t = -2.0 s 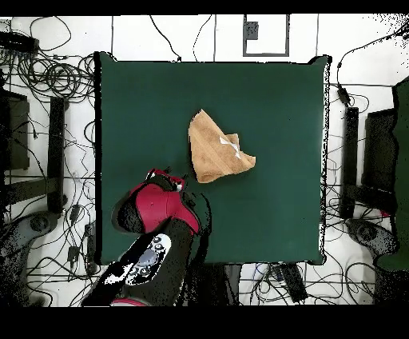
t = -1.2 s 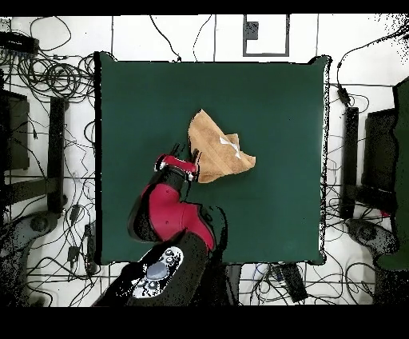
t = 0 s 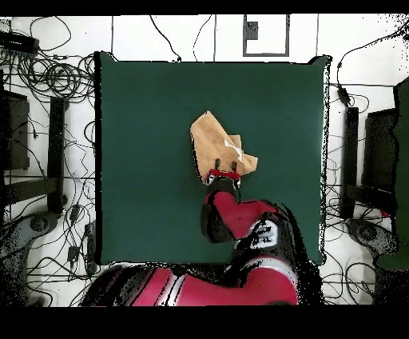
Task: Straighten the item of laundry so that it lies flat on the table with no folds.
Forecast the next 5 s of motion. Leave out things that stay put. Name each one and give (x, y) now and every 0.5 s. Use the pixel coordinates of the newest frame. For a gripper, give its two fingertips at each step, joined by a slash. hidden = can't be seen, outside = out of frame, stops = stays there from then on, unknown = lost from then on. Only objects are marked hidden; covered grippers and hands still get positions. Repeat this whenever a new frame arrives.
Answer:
tan towel: (219, 150) (222, 147) (221, 146) (221, 143) (212, 136) (198, 129) (185, 127) (177, 129) (177, 132) stops
gripper: (221, 161)/(232, 163) (224, 156)/(234, 159) (223, 153)/(233, 158) (224, 149)/(232, 156) (213, 142)/(219, 149) (198, 138)/(204, 146) (186, 137)/(192, 145) (173, 142)/(180, 149) (161, 155)/(170, 161) (166, 161)/(175, 167) (168, 162)/(177, 168)

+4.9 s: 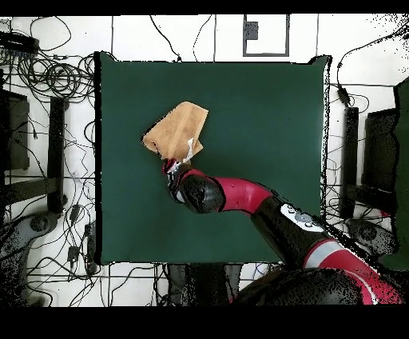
gripper: (168, 161)/(177, 168) (174, 162)/(183, 169) (184, 162)/(194, 168) (190, 165)/(200, 171) (198, 169)/(206, 176) (193, 172)/(201, 179) (191, 172)/(199, 179) (186, 172)/(196, 178) (193, 174)/(193, 174) (195, 174)/(195, 174) (192, 169)/(202, 174)

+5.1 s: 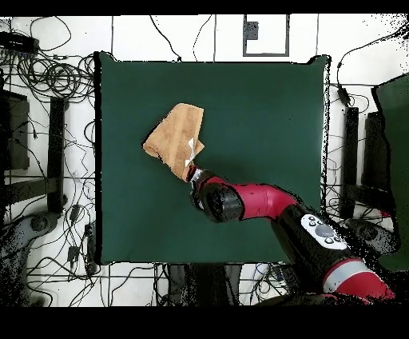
tan towel: (176, 139) (176, 139) (176, 138) (174, 139) (172, 139) (170, 139) stops
gripper: (193, 168)/(203, 174) (192, 160)/(201, 166) (186, 156)/(194, 162) (181, 158)/(189, 164) (175, 158)/(182, 164) (175, 159)/(179, 163) (175, 163)/(175, 163) (174, 162)/(174, 162) (175, 162)/(175, 162) (176, 161)/(176, 161) (173, 159)/(173, 159)

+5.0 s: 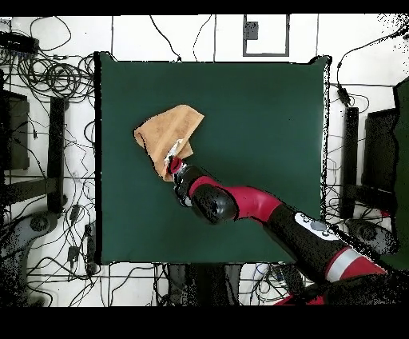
gripper: (170, 159)/(170, 159) (157, 165)/(157, 165) (145, 171)/(146, 172) (139, 172)/(146, 179) (145, 176)/(155, 181) (161, 161)/(172, 166) (185, 151)/(196, 157) (194, 144)/(206, 150) (201, 138)/(210, 144) (194, 137)/(201, 143) (173, 138)/(179, 144)

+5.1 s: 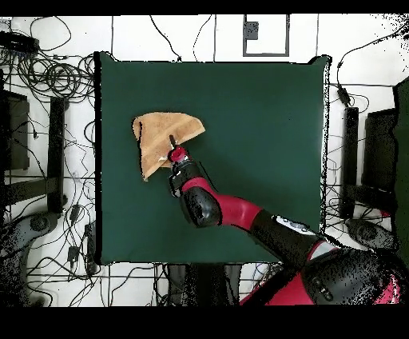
tan towel: (164, 139) (160, 142) (157, 145) (157, 145) (151, 149) stops
gripper: (172, 138)/(178, 144) (147, 142)/(151, 149) (136, 144)/(141, 151) (136, 144)/(140, 151) (130, 145)/(134, 153) (109, 150)/(112, 159) (118, 150)/(125, 157) (147, 150)/(158, 155) (175, 138)/(187, 141) (214, 125)/(226, 128) (206, 116)/(216, 120)

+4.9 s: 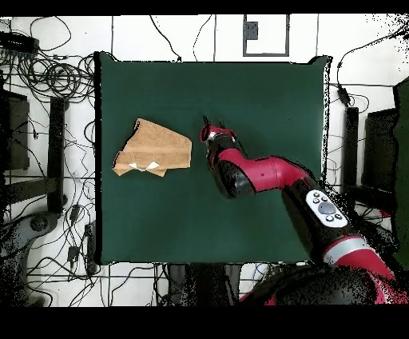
tan towel: (153, 150) (153, 150) (153, 150) (151, 153) (152, 156) (157, 155) (162, 155) (173, 155) (177, 157) (172, 163) (156, 175)
gripper: (208, 117)/(219, 120) (201, 112)/(206, 117) (166, 106)/(168, 114) (140, 117)/(145, 126) (144, 129)/(150, 138) (151, 131)/(160, 139) (158, 130)/(167, 138) (177, 129)/(185, 138) (197, 137)/(200, 148) (191, 145)/(195, 156) (175, 156)/(178, 167)

